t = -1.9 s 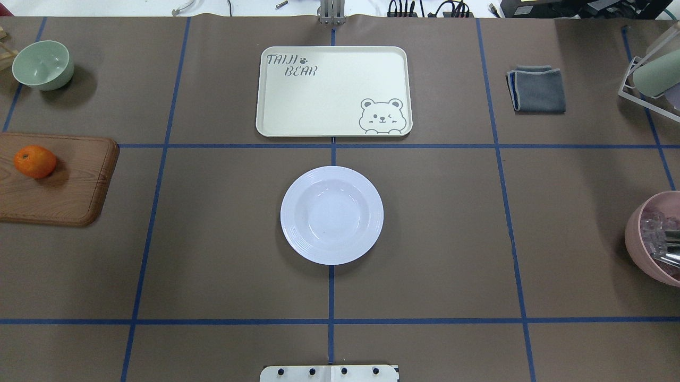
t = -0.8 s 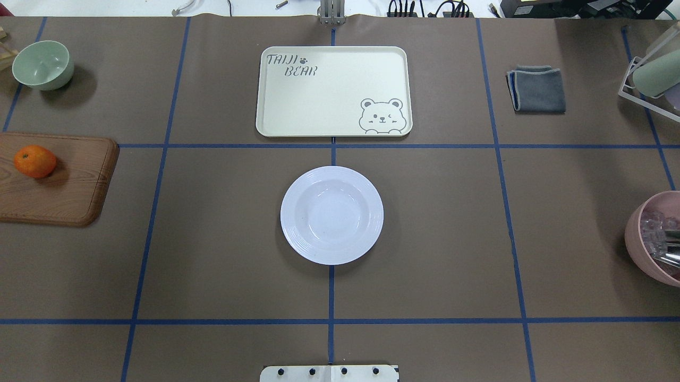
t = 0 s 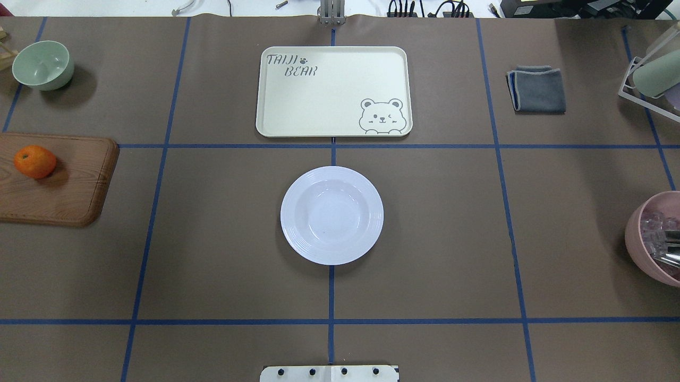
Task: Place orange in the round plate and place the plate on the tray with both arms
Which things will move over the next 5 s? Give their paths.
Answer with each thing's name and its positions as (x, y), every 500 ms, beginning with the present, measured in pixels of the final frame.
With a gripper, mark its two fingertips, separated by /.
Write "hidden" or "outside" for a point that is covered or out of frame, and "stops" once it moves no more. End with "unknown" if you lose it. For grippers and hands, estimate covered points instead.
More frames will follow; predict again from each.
orange: (35, 161) (35, 161) (35, 161) (35, 161) (35, 161) (36, 161) (68, 147) (182, 164) (292, 185) (321, 208) (331, 216)
robot's left gripper: outside outside/(27, 153) (8, 147)/(41, 160) (14, 144)/(47, 157) (20, 151)/(53, 163) (27, 155)/(55, 165) (56, 144)/(82, 151) (185, 160)/(213, 160) (281, 183)/(311, 181) (308, 206)/(338, 205) (318, 214)/(348, 212)

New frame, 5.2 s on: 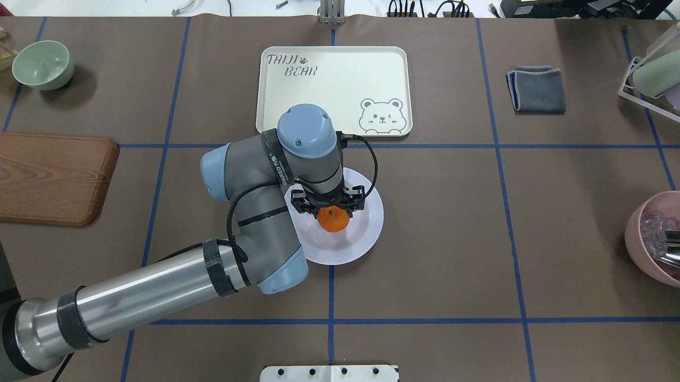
orange: (333, 216) (337, 216) (338, 215) (338, 215) (338, 215) (338, 215) (338, 215) (338, 215) (333, 214) (324, 212) (317, 205)
white round plate: (331, 214) (331, 214) (331, 214) (331, 214) (331, 214) (331, 214) (331, 214) (331, 214) (327, 213) (320, 212) (316, 205)
robot's left gripper: (318, 214)/(348, 212) (314, 211)/(353, 210) (299, 192)/(339, 189) (229, 165)/(269, 161) (179, 147)/(219, 143) (160, 139)/(200, 133) (153, 135)/(194, 129) (152, 135)/(193, 129) stops
robot's right gripper: outside outside (645, 141)/(679, 138) (564, 146)/(594, 151) (466, 158)/(496, 163) (405, 179)/(434, 185) (378, 198)/(402, 208) (365, 215)/(387, 226) (354, 222)/(371, 231) (353, 226)/(357, 229) (346, 219)/(348, 220)

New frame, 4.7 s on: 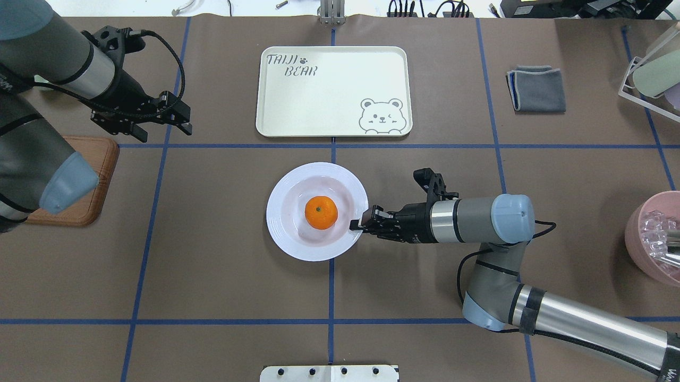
orange: (321, 212) (314, 198) (317, 158) (321, 120) (326, 105) (331, 91) (335, 84) stops
white round plate: (318, 211) (314, 199) (324, 164) (333, 130) (335, 115) (337, 102) (339, 95) stops
robot's left gripper: (148, 137)/(189, 131) (148, 136)/(189, 130) (145, 133)/(186, 126) (136, 128)/(177, 121) (134, 126)/(176, 120) (134, 126)/(175, 119) (133, 124)/(174, 117) stops
robot's right gripper: (350, 225)/(353, 227) (344, 210)/(345, 212) (349, 180)/(350, 181) (355, 151)/(355, 152) (348, 134)/(348, 135) (343, 125)/(343, 126) (342, 120)/(343, 121) (343, 118)/(343, 119) (343, 115)/(344, 119) (340, 112)/(345, 141) (352, 134)/(364, 163)

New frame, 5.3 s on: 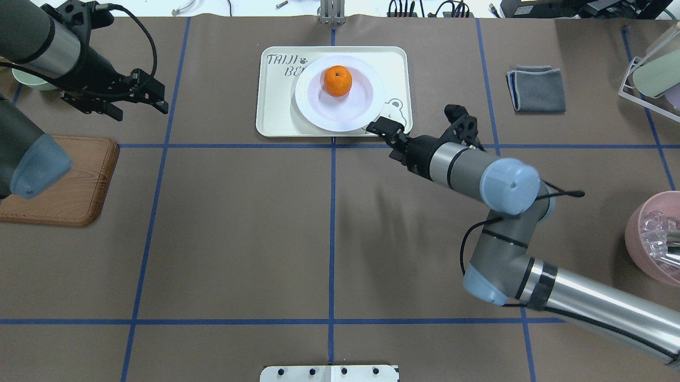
robot's left gripper: (122, 115)/(164, 109) (73, 100)/(115, 100) outside/(40, 108) outside outside outside outside stops
robot's right gripper: (368, 127)/(389, 152) (431, 88)/(462, 102) (530, 78)/(565, 79) (637, 84)/(675, 74) outside outside outside outside outside outside outside

